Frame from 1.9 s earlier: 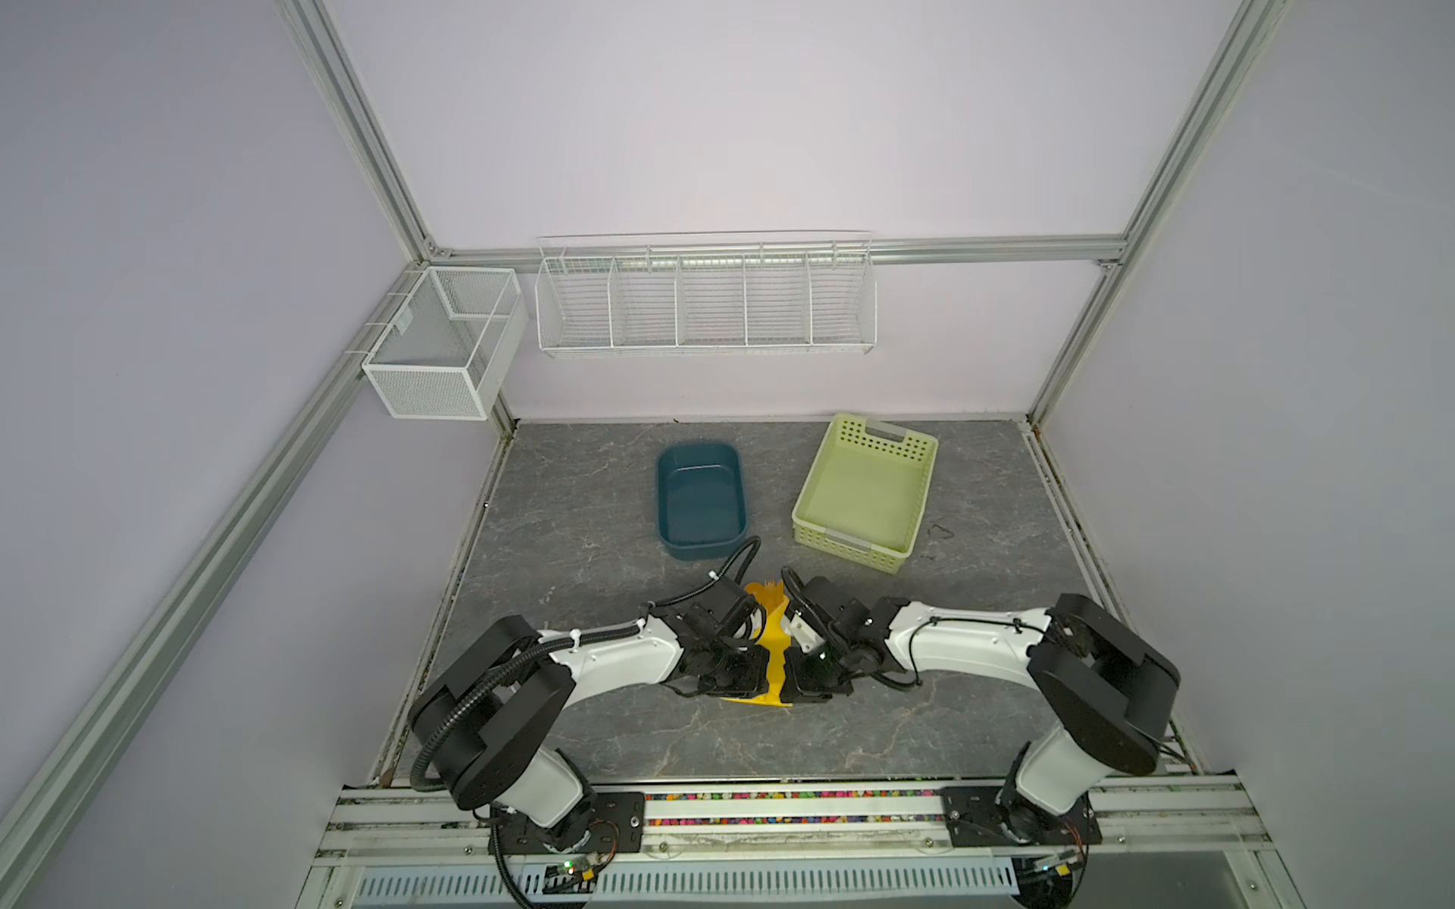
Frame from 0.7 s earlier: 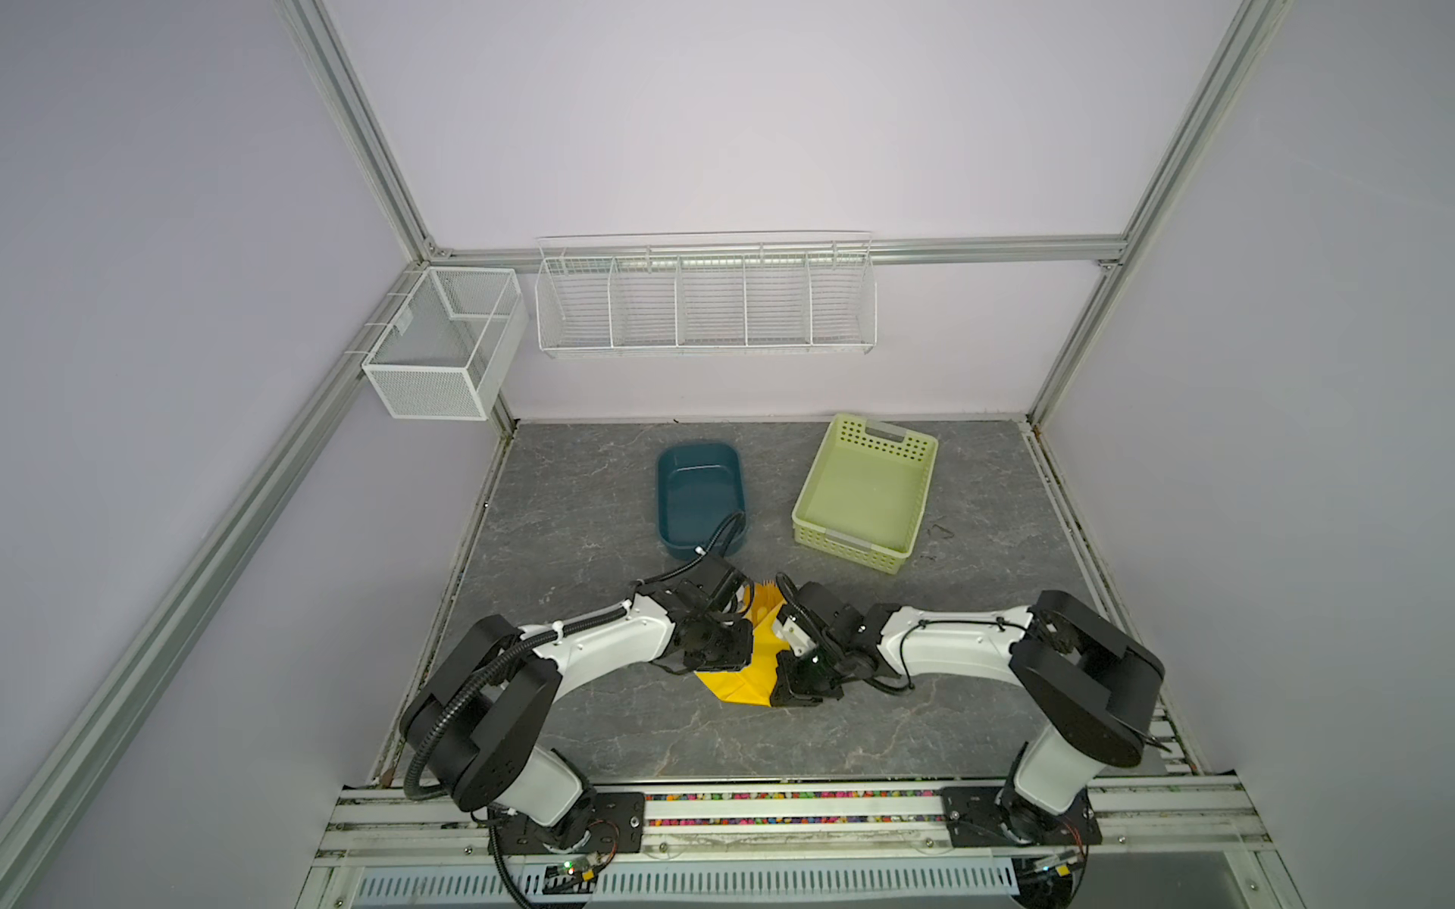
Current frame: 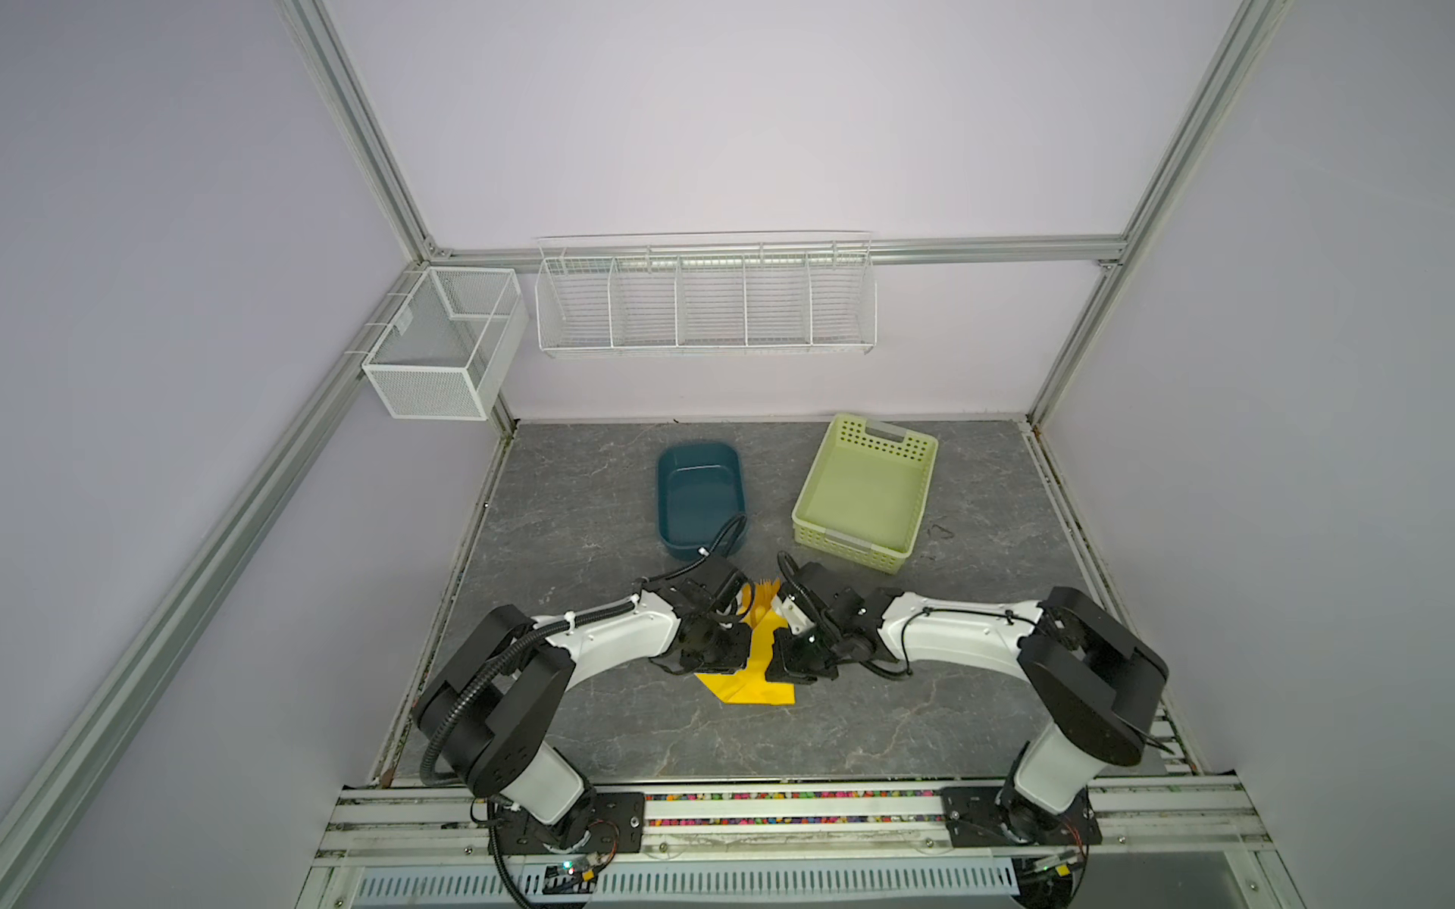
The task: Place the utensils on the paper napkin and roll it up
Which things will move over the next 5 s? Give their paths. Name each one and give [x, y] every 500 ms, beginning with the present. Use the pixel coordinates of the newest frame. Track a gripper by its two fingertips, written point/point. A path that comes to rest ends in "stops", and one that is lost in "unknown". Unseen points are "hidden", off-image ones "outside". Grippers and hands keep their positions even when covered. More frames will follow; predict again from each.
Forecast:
left gripper: [743, 668]/[746, 657] [744, 668]/[746, 657] [746, 668]/[748, 659] [746, 668]/[748, 659] [746, 668]/[748, 659] [748, 671]/[750, 662] [753, 679]/[756, 670] [759, 687]/[761, 678] stops
right gripper: [768, 679]/[766, 670] [762, 651]/[757, 642] [762, 657]/[757, 648] [761, 657]/[759, 648] [760, 659]/[758, 650] [762, 661]/[760, 652] [764, 654]/[760, 645] stops

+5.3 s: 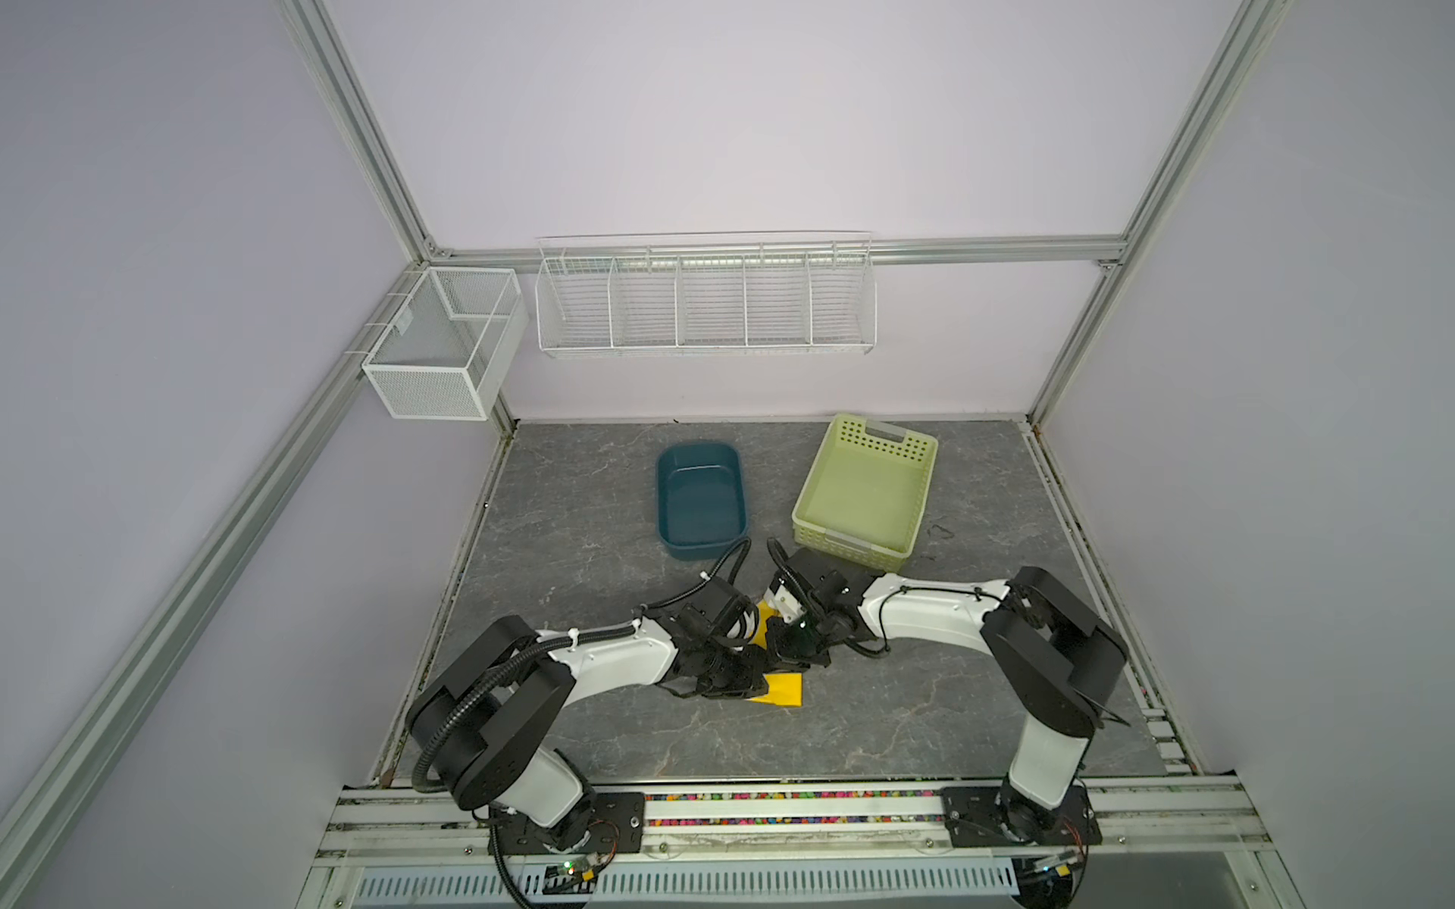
left gripper: [762, 691]/[764, 682] [755, 686]/[757, 677] [721, 666]/[724, 655] [713, 670]/[716, 659] [730, 661]/[736, 649] [746, 649]/[753, 639] [746, 658]/[753, 649] [739, 665]/[746, 656] [734, 661]/[741, 652] [723, 657]/[728, 648] [708, 664]/[712, 655]

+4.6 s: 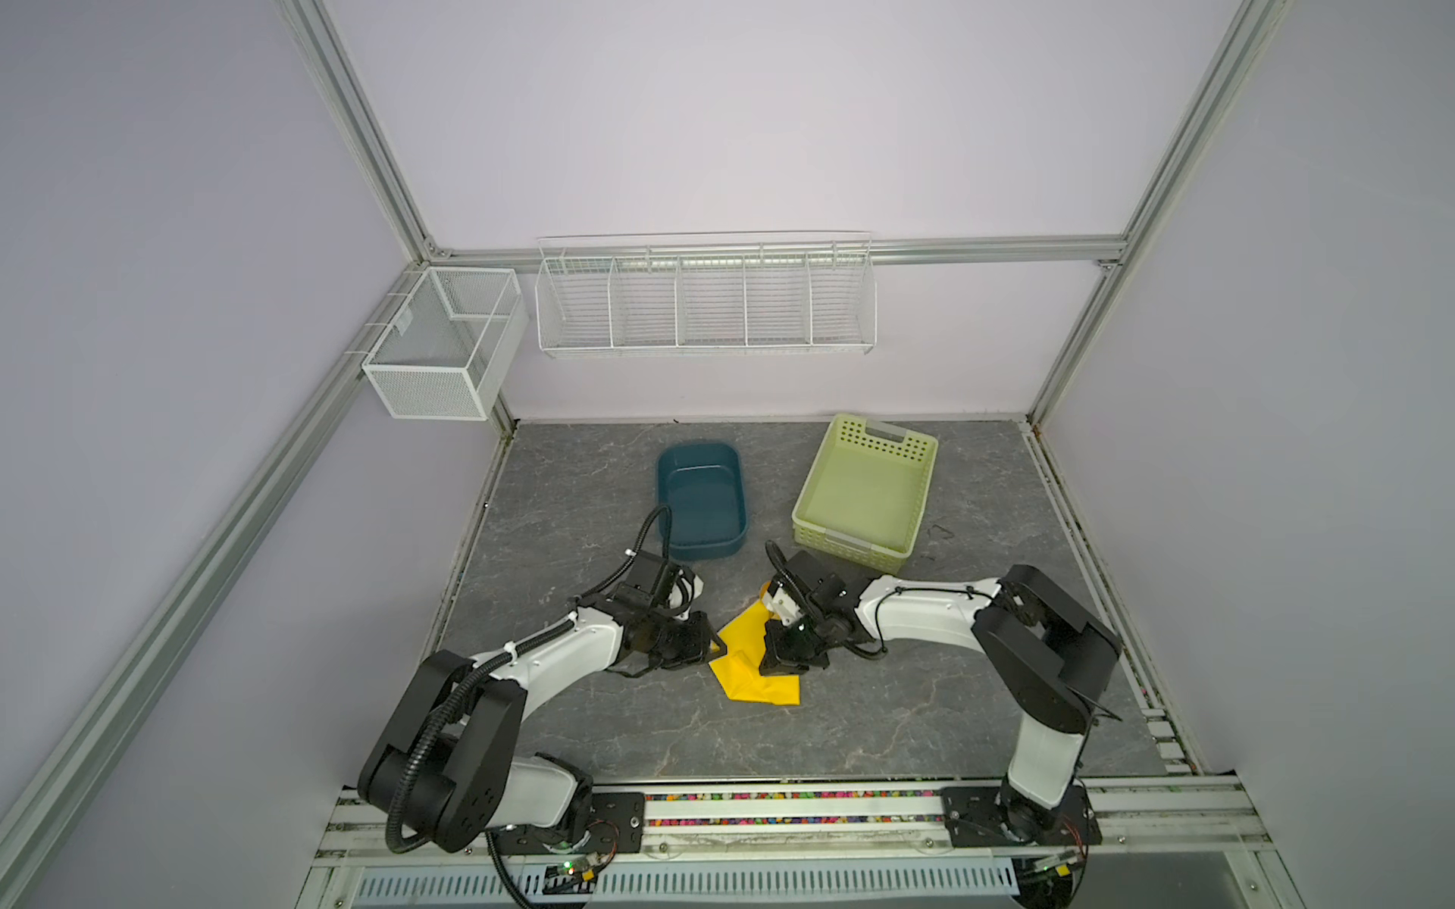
left gripper: [721, 657]/[725, 648] [705, 666]/[709, 657] [707, 661]/[712, 652] [707, 661]/[712, 652] [721, 657]/[725, 650] [741, 645]/[745, 639] [757, 637]/[762, 630] [757, 639]/[762, 632] [759, 636]/[764, 629] [765, 638]/[770, 631] [788, 642]/[792, 635]
right gripper: [764, 673]/[762, 666] [764, 673]/[762, 666] [764, 677]/[762, 668] [762, 679]/[759, 670] [764, 684]/[759, 675] [761, 683]/[758, 674] [761, 682]/[759, 673] [771, 682]/[766, 673] [782, 700]/[778, 691] [792, 706]/[788, 699] [796, 709]/[791, 700]

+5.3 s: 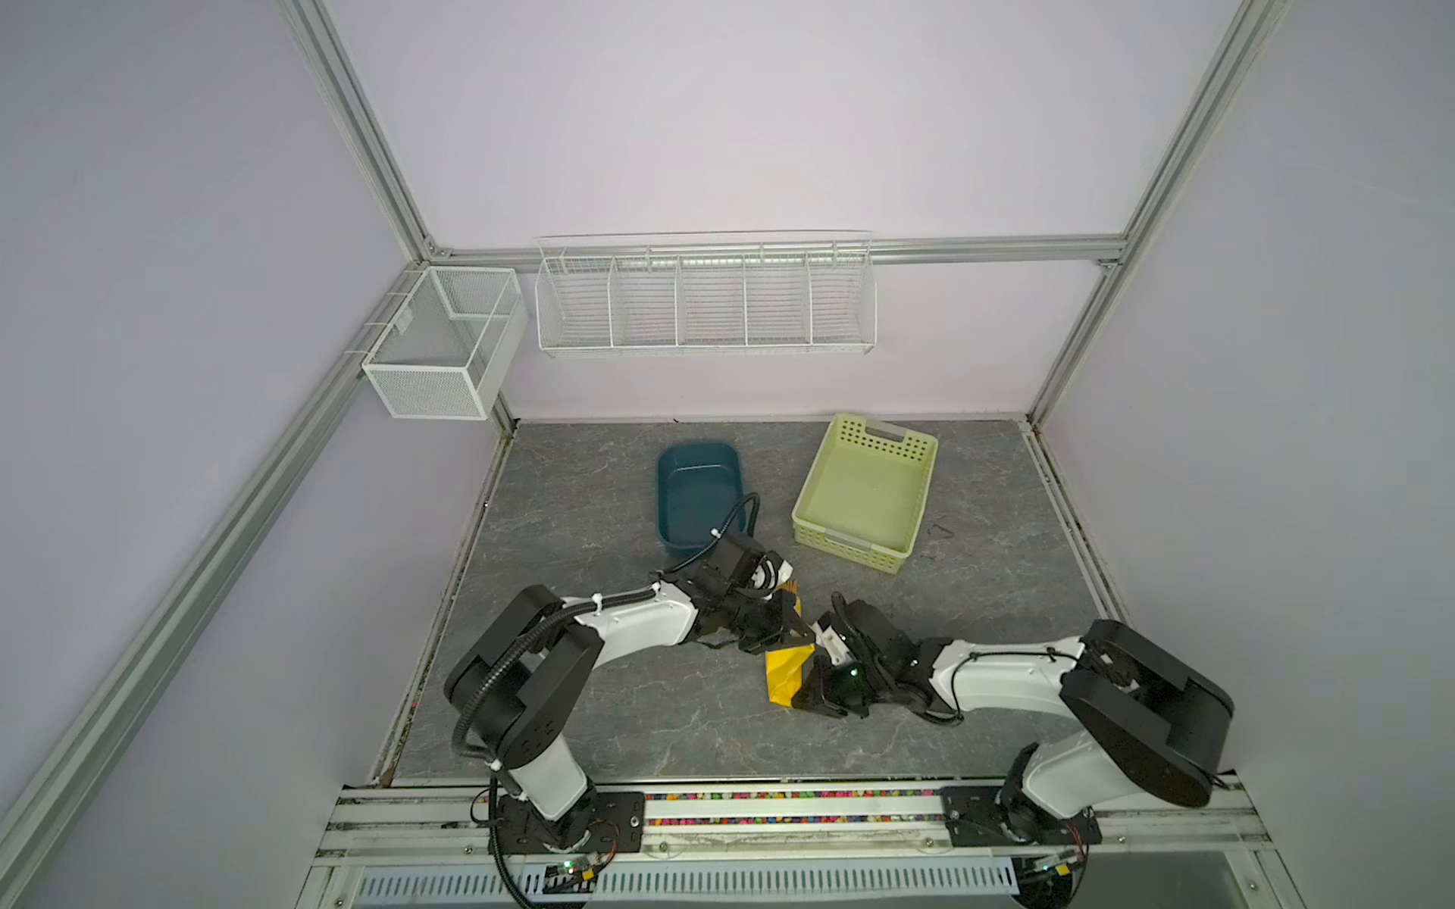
yellow paper napkin: [787, 650] [799, 650] [804, 650] [807, 650] [813, 655] [814, 660] stops
left gripper: [809, 643]/[814, 636] [820, 645]/[824, 638] [825, 645]/[829, 639] [825, 645]/[830, 639] [823, 647]/[830, 640] [823, 626]/[832, 619] [822, 601]/[833, 595] [810, 623]/[821, 618] stops
right gripper: [796, 709]/[791, 700] [811, 704]/[806, 695] [811, 690]/[803, 677] [808, 688]/[800, 676] [823, 701]/[818, 692] [827, 707]/[823, 697] stops

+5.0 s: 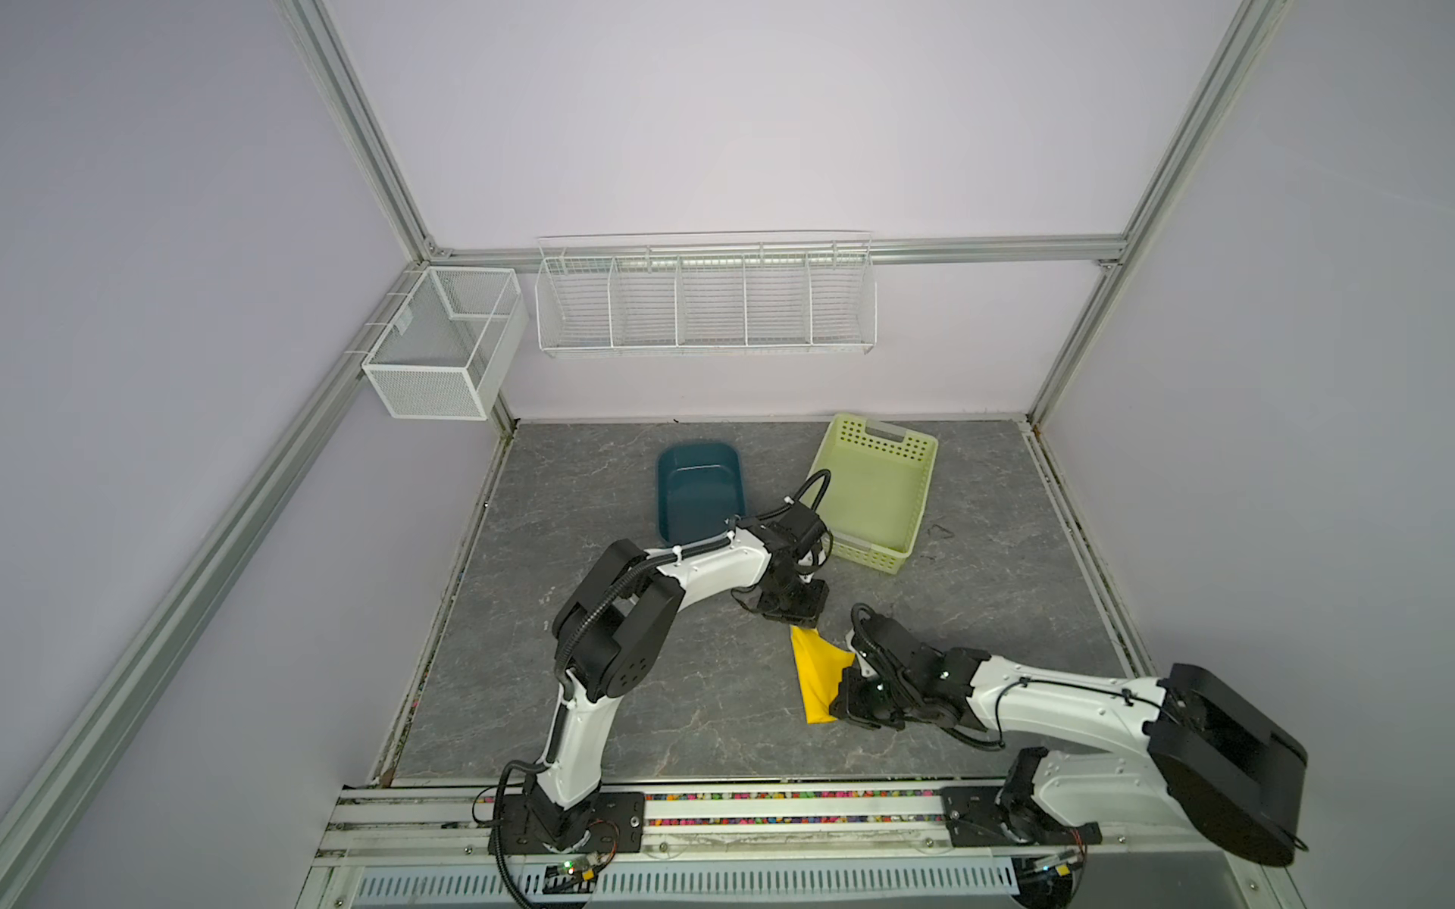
left gripper: [807, 627]/[818, 623] [803, 614]/[814, 609] [793, 654]/[803, 648] [796, 657]/[805, 650] [798, 657]/[807, 650] [798, 657]/[807, 650] [798, 657]/[807, 650] [795, 660]/[804, 653] [791, 663]/[800, 656] [782, 676]/[791, 669] [781, 652]/[792, 645]

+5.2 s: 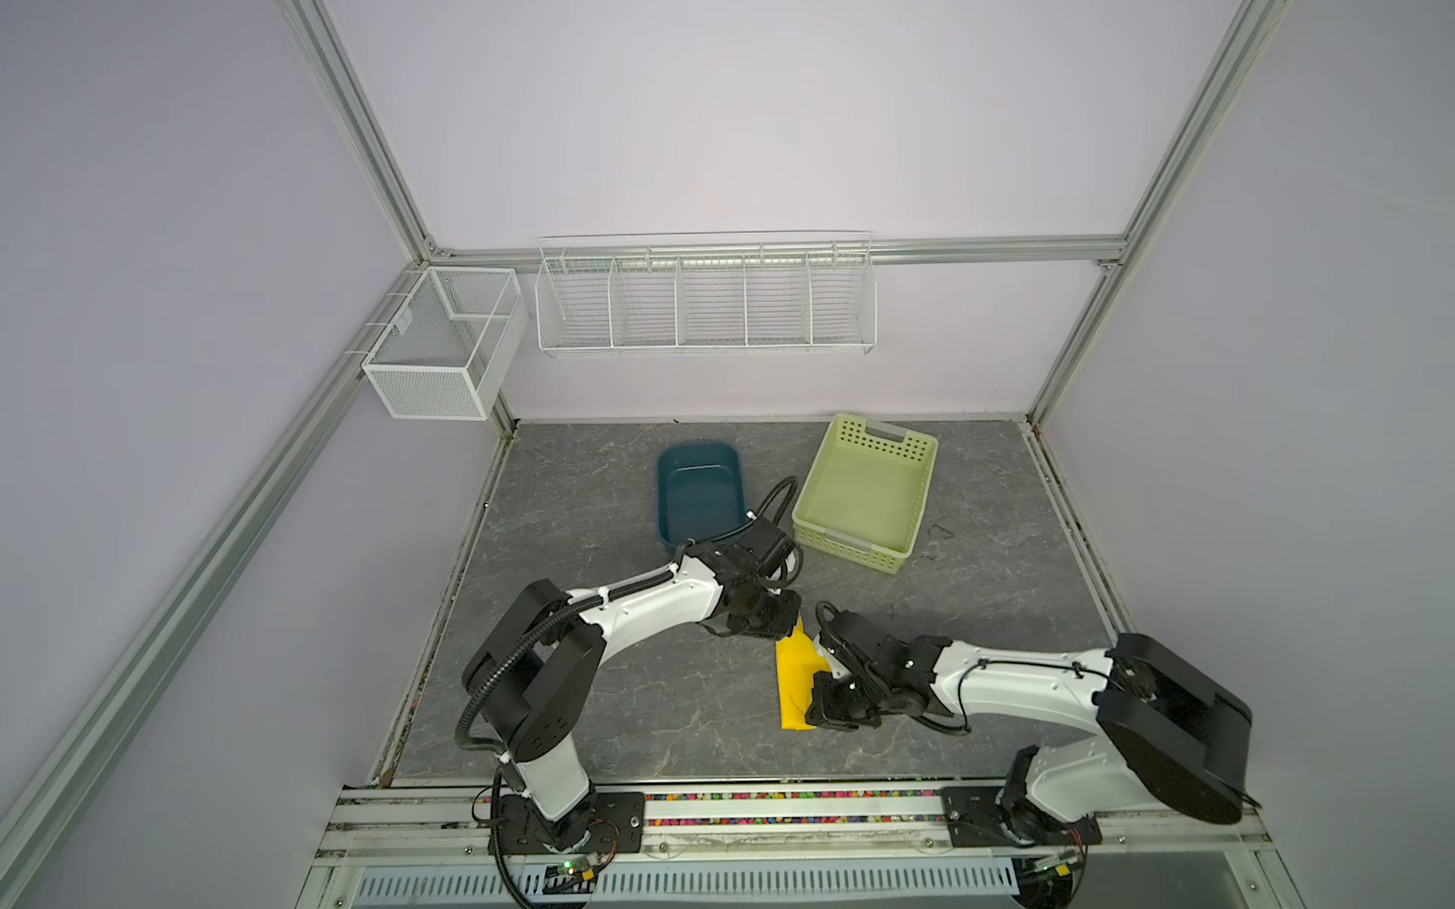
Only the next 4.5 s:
left gripper: [782, 639]/[793, 632] [784, 636]/[796, 629] [787, 639]/[798, 632] [791, 673]/[800, 666] stops
right gripper: [812, 725]/[805, 716] [812, 725]/[805, 716] [812, 725]/[805, 716] [812, 725]/[805, 716] [812, 713]/[805, 704] [812, 701]/[805, 692] [812, 689]/[805, 679] stops

